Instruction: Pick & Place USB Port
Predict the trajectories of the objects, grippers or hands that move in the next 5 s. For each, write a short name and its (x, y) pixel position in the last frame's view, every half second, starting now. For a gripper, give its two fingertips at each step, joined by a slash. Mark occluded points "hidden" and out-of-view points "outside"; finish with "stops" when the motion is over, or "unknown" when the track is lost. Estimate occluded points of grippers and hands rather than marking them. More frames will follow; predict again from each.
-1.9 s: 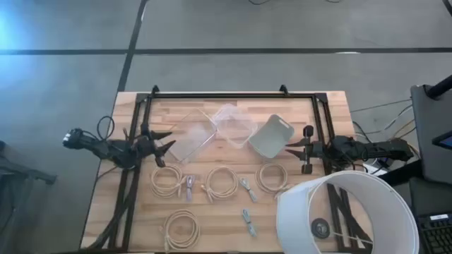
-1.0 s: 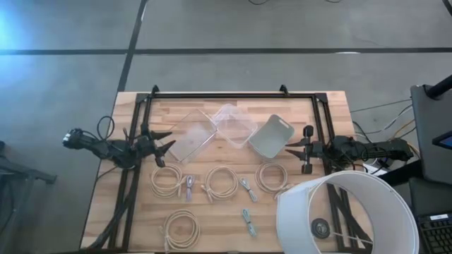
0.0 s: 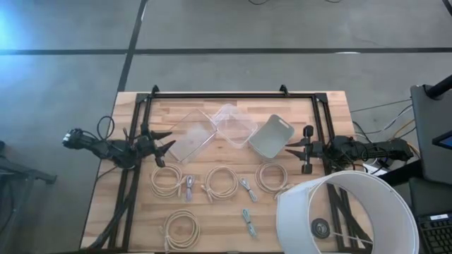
robot's left gripper: (172, 135)/(175, 142) (172, 135)/(175, 142) (172, 135)/(175, 142) (172, 135)/(175, 142) (172, 135)/(175, 142) (172, 135)/(175, 142) (172, 135)/(175, 142) (172, 135)/(175, 142) (172, 135)/(175, 141) (175, 143)/(176, 150) (179, 147)/(179, 155)
robot's right gripper: (285, 149)/(285, 146) (285, 150)/(285, 146) (285, 149)/(285, 146) (285, 150)/(285, 146) (285, 149)/(285, 146) (285, 150)/(285, 146) (285, 150)/(285, 146) (285, 150)/(285, 146) (285, 150)/(285, 146) (287, 141)/(288, 138) (291, 141)/(292, 133)

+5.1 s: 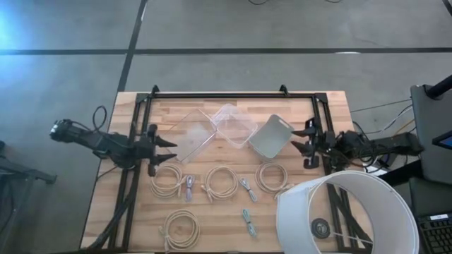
coiled beige cable: (167, 181) (167, 181) (167, 181) (168, 181) (168, 181) (170, 178) (174, 166) (177, 145) (173, 133) (175, 136) (177, 137)
robot's left gripper: (179, 148)/(180, 156) (179, 167)/(179, 175) (169, 186)/(169, 193) (169, 188)/(170, 195) (170, 196)/(170, 197) (172, 196)/(172, 196) (184, 187)/(184, 187) (191, 157)/(191, 157) (185, 140)/(185, 140) (184, 145)/(185, 145) (184, 138)/(187, 143)
robot's right gripper: (290, 141)/(291, 132) (275, 143)/(276, 135) (264, 145)/(264, 136) (257, 145)/(258, 135) (252, 145)/(252, 136) stops

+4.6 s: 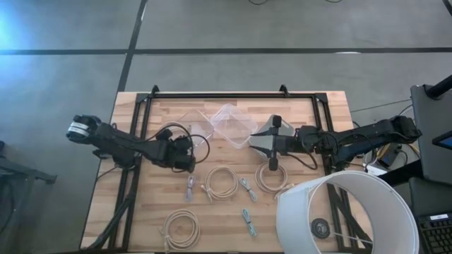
coiled beige cable: (181, 229) (181, 229) (181, 229) (181, 229) (181, 229) (181, 229) (181, 229) (180, 229) (180, 229) (189, 206) (195, 159)
robot's left gripper: (184, 143)/(184, 144) (185, 137)/(189, 142) (191, 134)/(195, 140) (185, 131)/(190, 136) (198, 137)/(201, 143) (197, 183)/(197, 190) (185, 207)/(185, 214) (182, 211)/(182, 218) (183, 212)/(183, 213) (192, 194)/(192, 195) (193, 146)/(194, 147)

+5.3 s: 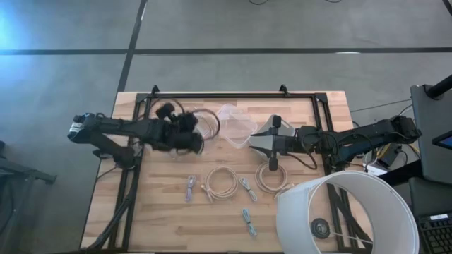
coiled beige cable: (196, 128) (192, 119) (191, 121) (189, 123) stops
robot's left gripper: (189, 116)/(190, 116) (178, 107)/(179, 108) (176, 116)/(178, 117) (177, 116)/(182, 121) (188, 113)/(192, 118) (192, 132)/(196, 138) (197, 148)/(199, 155) (201, 163)/(201, 171) (197, 157)/(196, 165) stops
robot's right gripper: (250, 145)/(251, 136) (250, 145)/(251, 136) (250, 145)/(251, 136) (250, 145)/(251, 136) (250, 145)/(251, 136) (250, 147)/(251, 138) (241, 153)/(241, 145) (227, 166)/(227, 158) (219, 175)/(219, 167) (219, 176)/(219, 170) (223, 172)/(223, 172)

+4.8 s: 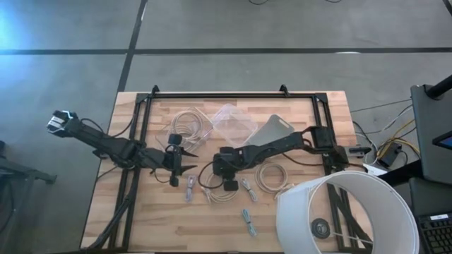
coiled beige cable: (221, 186) (225, 165) (229, 135) (232, 117) (235, 120) (236, 124) stops
robot's right gripper: (220, 174)/(220, 172) (223, 163)/(223, 162) (238, 117)/(238, 117) (243, 106)/(243, 106) (243, 109)/(244, 108) (241, 110)/(245, 106) (236, 144)/(239, 137) (259, 162)/(263, 156) (277, 175)/(282, 169) (282, 175)/(287, 171) (281, 175)/(286, 173)

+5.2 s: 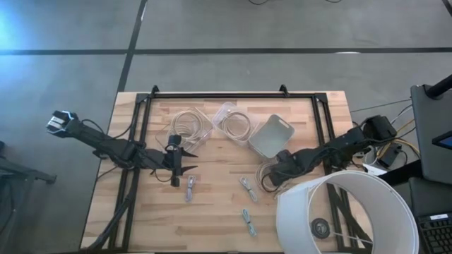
coiled beige cable: (272, 177) (270, 179) (258, 183) (244, 169) (238, 144) (234, 125) stops
robot's right gripper: (281, 174)/(285, 172) (279, 174)/(280, 173) (264, 172)/(265, 171) (247, 153)/(248, 151) (245, 123)/(246, 122) (243, 112)/(244, 111) (242, 111)/(243, 110) (238, 116)/(239, 115) (238, 115)/(240, 113) (234, 119)/(238, 115) (229, 142)/(232, 136)

